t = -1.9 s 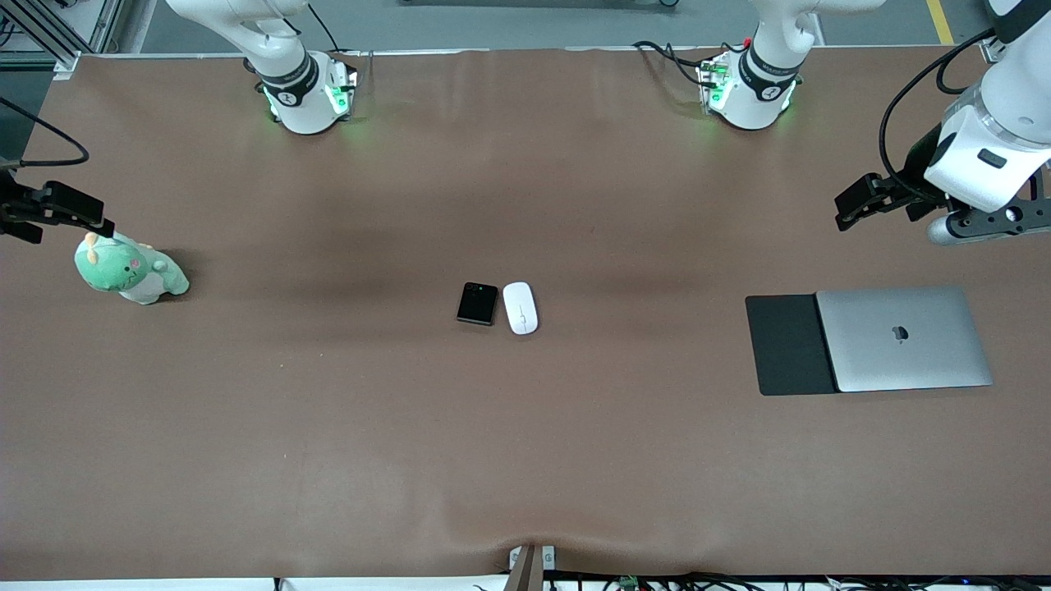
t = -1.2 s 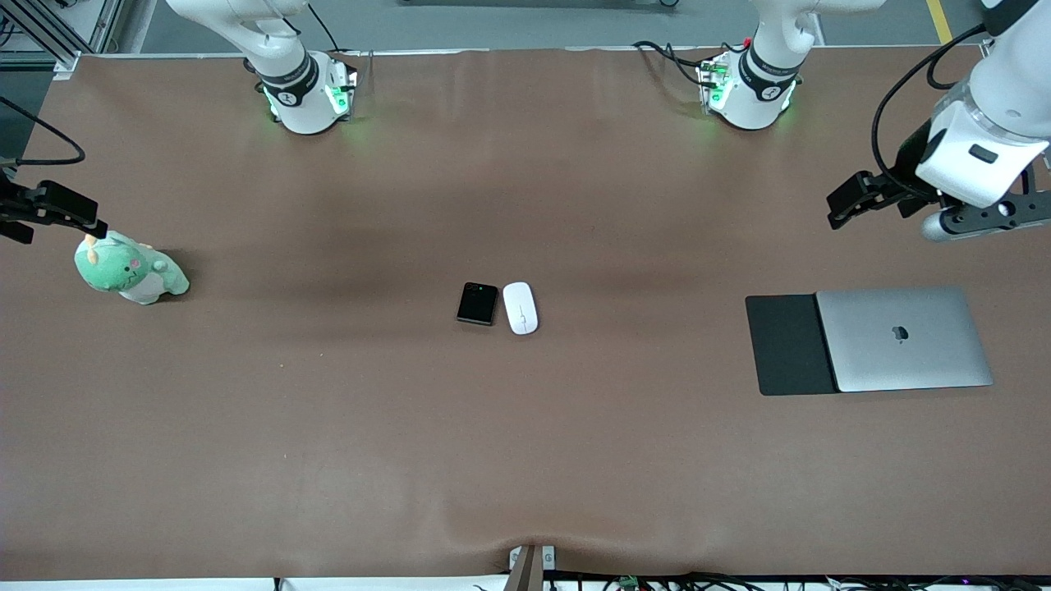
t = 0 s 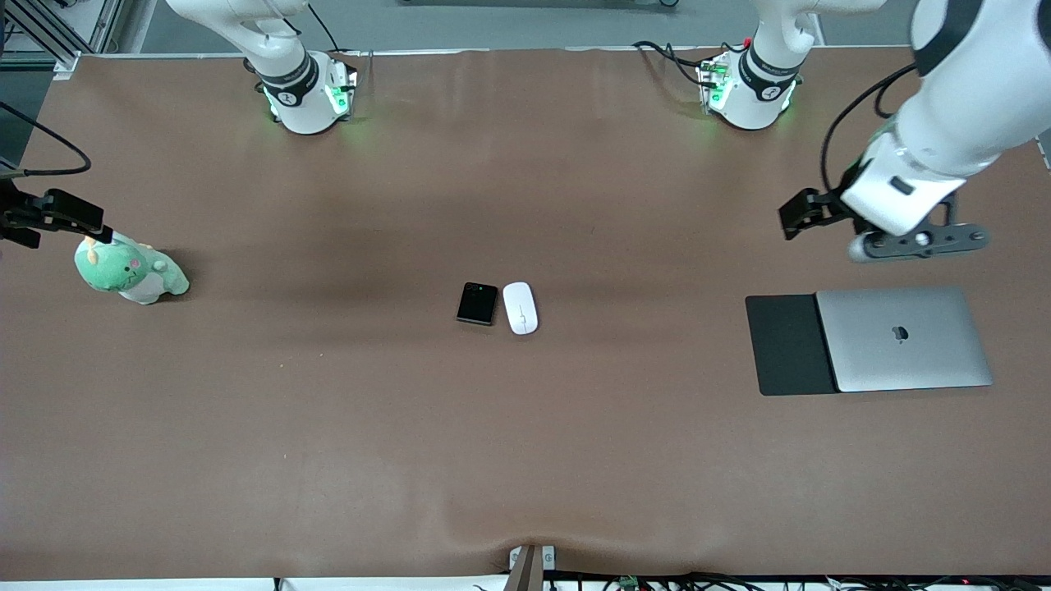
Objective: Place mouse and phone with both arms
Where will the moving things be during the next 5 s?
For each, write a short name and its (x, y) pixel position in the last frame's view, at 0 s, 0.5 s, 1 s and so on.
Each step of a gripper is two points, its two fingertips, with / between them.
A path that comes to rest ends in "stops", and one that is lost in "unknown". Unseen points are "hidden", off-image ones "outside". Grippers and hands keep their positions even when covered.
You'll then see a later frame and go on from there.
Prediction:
white computer mouse: (521, 307) (521, 307) (521, 307) (521, 307) (521, 307) (521, 307) (521, 307) (521, 307) (525, 307) (570, 313) (615, 318)
robot's left gripper: (787, 234)/(851, 229) (681, 263)/(741, 266) (595, 313)/(648, 312) (544, 327)/(591, 316) (515, 331)/(553, 317) (510, 326)/(548, 311) (501, 317)/(539, 303) (498, 313)/(536, 300) (505, 311)/(533, 302) (532, 306)/(561, 300) (592, 306)/(623, 307)
robot's right gripper: (42, 242)/(109, 237) (43, 243)/(109, 239) (51, 248)/(116, 244) (53, 250)/(118, 246) (52, 248)/(117, 244) (44, 236)/(110, 232) (40, 235)/(105, 232) (40, 236)/(105, 232) (40, 236)/(106, 232) (79, 251)/(142, 243) (239, 304)/(292, 293)

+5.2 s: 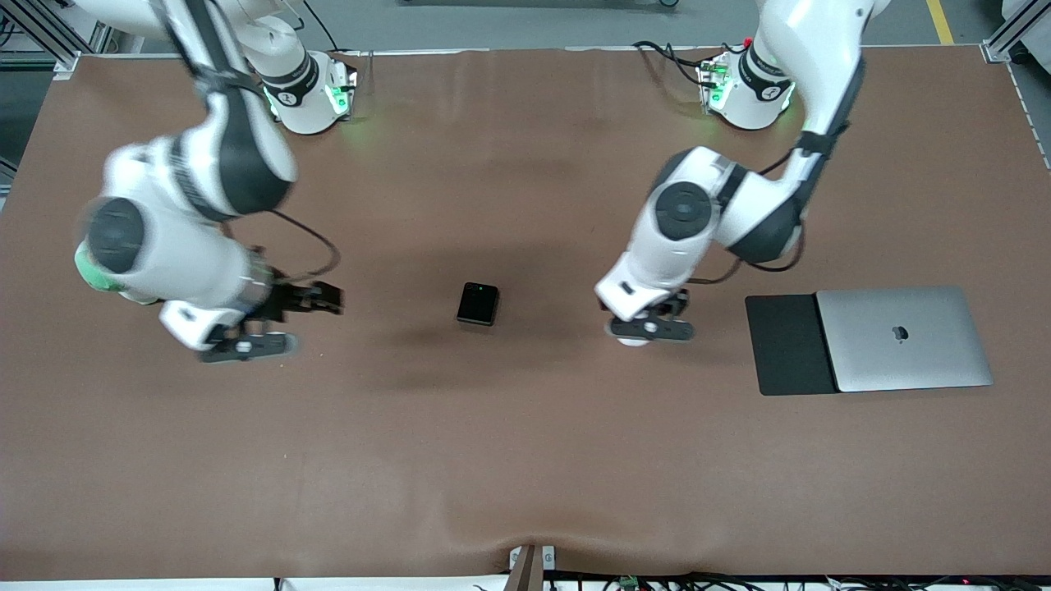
white computer mouse: (629, 320) (718, 337) (761, 349) (778, 350) (787, 349) stops
small black phone: (478, 304) (478, 304) (478, 304) (478, 304) (478, 304) (478, 304) (461, 314) (397, 328) (326, 324) (253, 309) (211, 300)
robot's left gripper: (618, 314)/(650, 316) (702, 335)/(731, 337) (748, 348)/(772, 348) (766, 352)/(790, 351) (776, 349)/(804, 346) (782, 354)/(821, 354) (806, 357)/(852, 360) (844, 334)/(897, 339) (868, 276)/(931, 282) (870, 236)/(936, 241) (840, 234)/(903, 239)
robot's right gripper: (287, 316)/(338, 309) (400, 309)/(445, 311) (451, 307)/(493, 311) (451, 306)/(492, 311) (456, 307)/(497, 311) (459, 305)/(499, 308) (446, 318)/(480, 322) (379, 327)/(417, 332) (308, 322)/(348, 325) (231, 308)/(270, 308) (186, 301)/(223, 300)

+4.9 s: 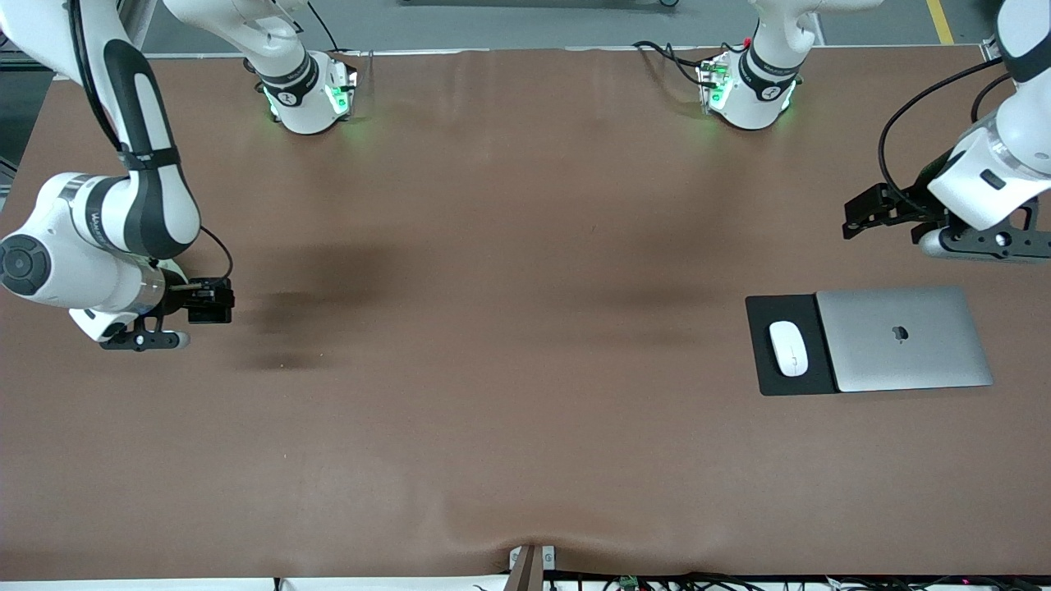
robot's left gripper: (847, 233)/(911, 238) (832, 234)/(896, 240) (841, 235)/(908, 237) (825, 232)/(892, 234) stops
robot's right gripper: (193, 303)/(230, 302) (192, 294)/(227, 292) (186, 287)/(220, 285) (190, 286)/(224, 285) (192, 281)/(226, 281) (193, 281)/(228, 280) (193, 284)/(233, 282) (147, 302)/(193, 297) (101, 301)/(155, 293) (87, 275)/(148, 273) (66, 242)/(126, 239)

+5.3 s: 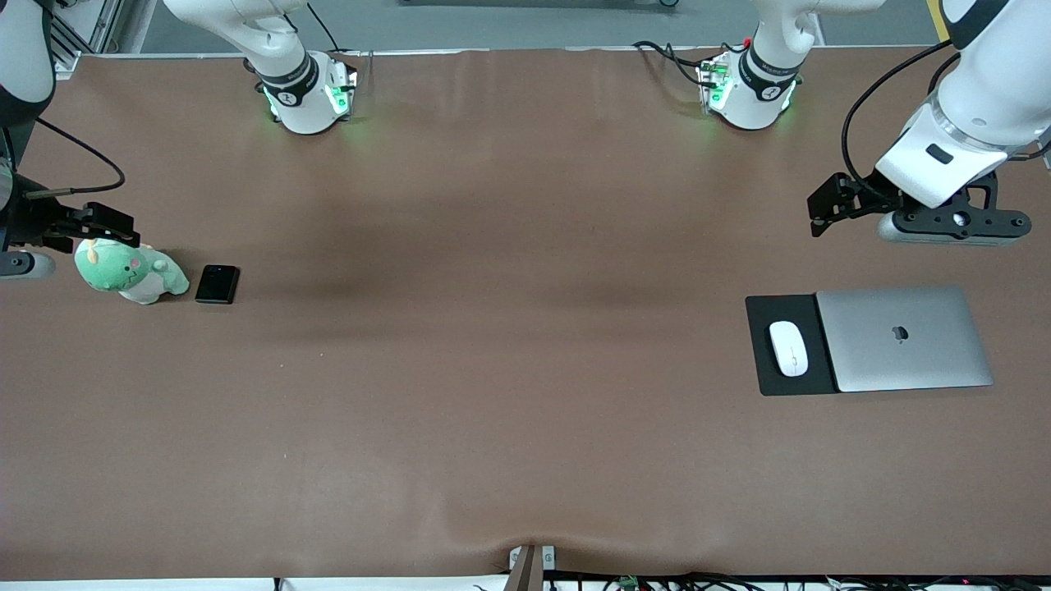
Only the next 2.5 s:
robot's right gripper: (74, 246)/(135, 241) (69, 247)/(131, 241) (70, 246)/(133, 240) (68, 246)/(131, 240) (66, 247)/(129, 240) (99, 253)/(163, 246)

